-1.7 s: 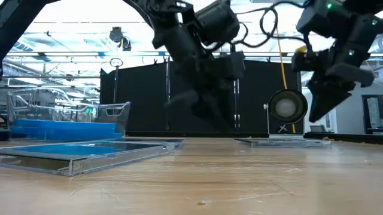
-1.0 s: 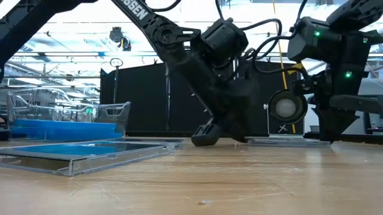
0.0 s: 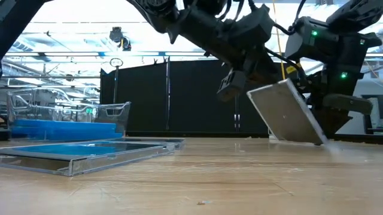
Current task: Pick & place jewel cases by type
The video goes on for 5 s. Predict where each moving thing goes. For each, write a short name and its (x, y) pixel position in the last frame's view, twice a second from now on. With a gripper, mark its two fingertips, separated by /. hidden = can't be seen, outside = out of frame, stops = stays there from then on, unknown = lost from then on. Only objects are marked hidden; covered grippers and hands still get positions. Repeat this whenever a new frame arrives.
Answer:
black jewel case: (287, 112) (285, 110) (282, 108) (282, 108) (281, 107) (277, 107) (277, 107) (277, 107) (276, 107) (274, 107) (250, 136)
left gripper: (272, 87)/(278, 81) (274, 81)/(279, 74) (276, 75)/(281, 67) (276, 75)/(281, 67) (279, 72)/(285, 61) (284, 68)/(291, 57) (286, 68)/(293, 61) (286, 68)/(293, 61) (286, 68)/(293, 61) (284, 65)/(289, 56) (231, 83)/(239, 78)
right gripper: (321, 144)/(316, 143) (310, 145)/(305, 143) (299, 145)/(295, 143) (298, 145)/(294, 143) (296, 146)/(292, 144) (296, 146)/(292, 144) (296, 146)/(291, 143) (293, 145)/(289, 143) (292, 144)/(288, 142) stops

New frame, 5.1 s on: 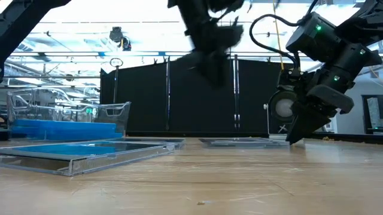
black jewel case: (244, 143) (244, 143) (244, 143) (244, 143) (248, 143) (253, 139) (256, 128) (260, 121) (264, 115) (269, 109) (273, 121)
left gripper: (218, 88)/(226, 84) (212, 105)/(223, 99) (205, 121)/(220, 114) (199, 137)/(217, 126) (201, 145)/(220, 132) (212, 136)/(229, 125) (217, 115)/(232, 109) (230, 100)/(241, 93) (245, 88)/(253, 77) (260, 75)/(264, 61) (251, 96)/(259, 85)
right gripper: (290, 145)/(286, 141) (290, 145)/(286, 141) (290, 145)/(286, 141) (290, 146)/(285, 141) (292, 146)/(286, 141) (295, 145)/(289, 141) (298, 145)/(291, 140) (298, 139)/(291, 135) (298, 132)/(291, 128) (297, 126)/(291, 122) (300, 127)/(295, 124)

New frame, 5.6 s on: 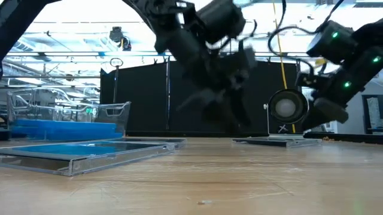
black jewel case: (276, 142) (271, 142) (266, 142) (265, 142) (265, 141) (266, 141) (266, 141) (265, 127) (263, 109) (267, 110) (269, 110)
clear jewel case: (144, 143) (144, 143) (144, 143) (134, 143) (123, 142) (116, 142) stops
left gripper: (232, 131)/(249, 125) (238, 138)/(251, 128) (244, 144)/(252, 131) (240, 145)/(250, 129) (234, 144)/(246, 127) (231, 144)/(244, 125) (232, 144)/(244, 125) (244, 115)/(254, 95) (261, 80)/(266, 59) (259, 82)/(264, 63) (260, 81)/(268, 62)
right gripper: (303, 131)/(300, 128) (299, 136)/(296, 134) (296, 141)/(292, 139) (295, 142)/(291, 140) (295, 142)/(291, 140) (294, 142)/(291, 140) (294, 142)/(290, 139) (287, 134)/(283, 131) (278, 125)/(275, 121) (268, 119)/(266, 116) (268, 109)/(265, 105)

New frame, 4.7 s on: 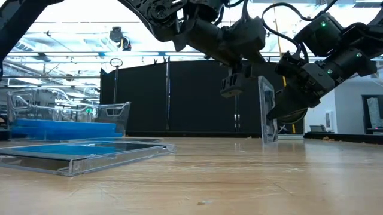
black jewel case: (268, 110) (269, 110) (269, 110) (269, 110) (268, 110) (269, 110) (271, 110) (274, 110) (275, 91) (259, 69) (245, 51)
left gripper: (260, 82)/(266, 63) (261, 80)/(269, 62) (261, 80)/(268, 62) (261, 80)/(267, 62) (261, 80)/(266, 62) (260, 81)/(265, 63) (258, 84)/(263, 65) (256, 87)/(261, 67) (233, 46)/(237, 38) (197, 39)/(201, 35) (158, 43)/(160, 40)
right gripper: (269, 119)/(266, 116) (267, 102)/(264, 99) (272, 87)/(269, 83) (275, 84)/(268, 79) (277, 84)/(267, 77) (278, 85)/(266, 77) (275, 88)/(269, 81) (272, 91)/(272, 85) (274, 69)/(276, 65) (264, 46)/(266, 42) (260, 33)/(261, 30)

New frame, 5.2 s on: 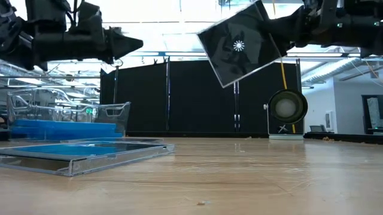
black jewel case: (240, 44) (230, 36) (228, 38) (228, 27) (230, 30) (230, 32) (230, 32) (228, 31) (187, 30) (97, 15) hidden
left gripper: (142, 45)/(143, 42) (144, 44)/(144, 39) (148, 42)/(148, 37) (200, 57)/(201, 53) (197, 53)/(199, 46) (194, 46)/(196, 42) (204, 39)/(203, 47) (205, 40)/(204, 43) (164, 30)/(164, 33) outside outside
right gripper: (259, 27)/(259, 24) (253, 20)/(253, 17) (251, 21)/(252, 19) (254, 12)/(254, 10) (255, 14)/(256, 12) (254, 16)/(254, 13) (254, 16)/(254, 13) (252, 15)/(253, 10) (253, 6)/(255, 3) (255, 7)/(257, 5) (256, 12)/(257, 8)

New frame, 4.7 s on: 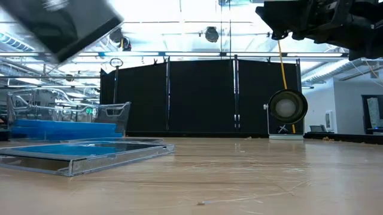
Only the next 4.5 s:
clear jewel case: (116, 142) (116, 142) (116, 142) (116, 142) (116, 142) (116, 142) (116, 142) (116, 142) (117, 142) (127, 143)
left gripper: outside outside outside outside outside outside outside outside (110, 132)/(115, 130) (160, 129)/(165, 127)
right gripper: (256, 11)/(257, 8) (256, 12)/(257, 9) (256, 13)/(257, 9) (256, 13)/(257, 9) (256, 16)/(257, 12) (255, 18)/(257, 14) (255, 18)/(257, 14) (254, 21)/(256, 18) (254, 26)/(255, 23) (254, 38)/(255, 34)

